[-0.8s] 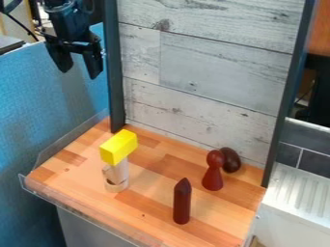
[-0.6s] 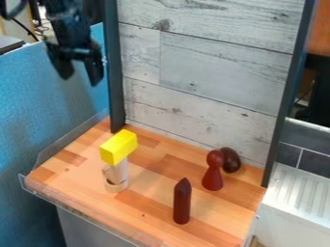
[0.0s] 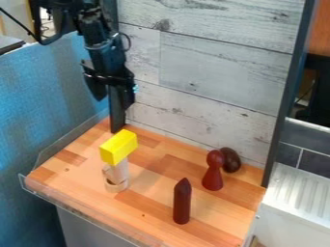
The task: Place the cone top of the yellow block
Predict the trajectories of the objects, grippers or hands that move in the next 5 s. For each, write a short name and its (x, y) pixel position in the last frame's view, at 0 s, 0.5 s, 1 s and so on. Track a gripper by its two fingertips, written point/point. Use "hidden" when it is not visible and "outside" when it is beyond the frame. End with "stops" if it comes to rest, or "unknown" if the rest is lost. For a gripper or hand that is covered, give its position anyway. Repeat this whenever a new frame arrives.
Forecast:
red cone with round head: (213, 172) (213, 172) (213, 172) (213, 172) (213, 172) (214, 172) (214, 175) (215, 177) (195, 160) (169, 137) (144, 114)
black robot gripper: (101, 99)/(125, 110) (137, 112)/(158, 122) (164, 132)/(184, 144) (184, 145)/(203, 161) (196, 145)/(216, 163) (205, 145)/(225, 164) (206, 152)/(223, 168) (207, 160)/(222, 173) (185, 144)/(199, 154) (158, 122)/(172, 130) (131, 100)/(145, 106)

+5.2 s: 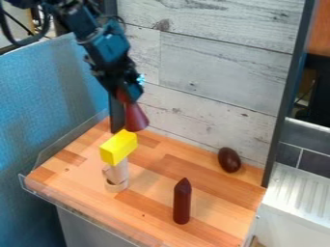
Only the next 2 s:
red cone with round head: (132, 111) (120, 110) (113, 113) (114, 118) (116, 122)
black robot gripper: (118, 96)/(132, 103) (106, 96)/(120, 102) (99, 98)/(117, 106) (100, 103)/(117, 111) (102, 107)/(118, 116)

